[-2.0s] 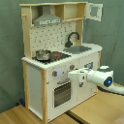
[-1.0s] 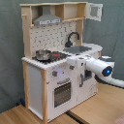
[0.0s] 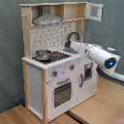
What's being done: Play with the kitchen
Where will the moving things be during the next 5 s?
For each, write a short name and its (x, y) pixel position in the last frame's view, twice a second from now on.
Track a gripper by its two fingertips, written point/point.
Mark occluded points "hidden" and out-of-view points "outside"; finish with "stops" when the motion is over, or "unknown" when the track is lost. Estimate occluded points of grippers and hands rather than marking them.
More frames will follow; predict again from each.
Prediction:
gripper: (73, 42)/(81, 44) (77, 37)/(84, 41) (81, 31)/(88, 37) (87, 25)/(93, 32) (93, 20)/(99, 28) (100, 17)/(104, 27) (105, 15)/(107, 26) (110, 15)/(111, 26) (115, 13)/(114, 25) (121, 11)/(119, 23) outside/(121, 21)

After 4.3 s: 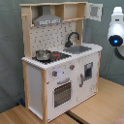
white toy microwave door: (94, 12) (94, 12) (94, 12) (94, 12) (94, 12) (94, 12) (94, 12) (94, 12) (92, 12) (89, 12) (86, 12)
gripper: (119, 12)/(117, 25) (122, 9)/(121, 22) (122, 15)/(122, 15) (122, 14)/(122, 14) (120, 13)/(120, 13) (119, 10)/(119, 10) (116, 13)/(116, 13) (111, 15)/(111, 15) (104, 16)/(104, 16) (97, 16)/(97, 16) (90, 16)/(90, 16)

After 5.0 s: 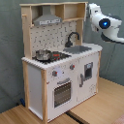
white toy microwave door: (86, 12) (83, 12) (80, 12) (77, 12) (76, 12) stops
gripper: (90, 16)/(90, 16) (85, 15)/(85, 15) (79, 15)/(79, 15) (76, 15)/(76, 15) (72, 15)/(72, 15) (73, 12)/(73, 12) (74, 13)/(74, 13) (70, 15)/(72, 20) (67, 15)/(71, 25) (60, 22)/(64, 32) (56, 25)/(61, 34)

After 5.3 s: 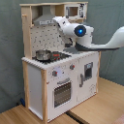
gripper: (55, 25)/(59, 34) (52, 27)/(58, 36) (51, 31)/(58, 40) (52, 34)/(59, 42) (53, 36)/(61, 44) (53, 40)/(62, 46) (53, 44)/(63, 49) (52, 48)/(62, 52) (52, 49)/(62, 53) (51, 51)/(61, 53) (50, 52)/(61, 54)

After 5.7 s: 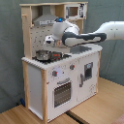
small steel pot: (43, 55) (44, 55) (45, 55) (52, 53) (57, 49) (63, 47) (68, 46) (72, 48) (75, 49) (77, 48) (79, 48)
gripper: (50, 55)/(60, 56) (50, 55)/(61, 56) (56, 56)/(56, 56) (59, 54)/(59, 54) (64, 50)/(64, 50) (70, 47)/(70, 47) (75, 47)/(75, 47) (78, 47)/(78, 47) (80, 48)/(80, 48) (83, 48)/(83, 48) (85, 48)/(85, 48)

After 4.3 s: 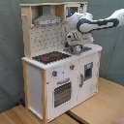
small steel pot: (77, 49) (78, 48) (80, 47) (81, 46) (80, 47) (79, 48) (77, 50) (74, 51) stops
gripper: (82, 48)/(82, 48) (84, 48)/(84, 48) (87, 47)/(87, 47) (88, 46)/(88, 46) (86, 48)/(86, 48) (86, 49)/(86, 49) (82, 51)/(82, 51) (79, 52)/(79, 52) (78, 53)/(79, 53) (75, 52)/(82, 54) (78, 52)/(78, 52)

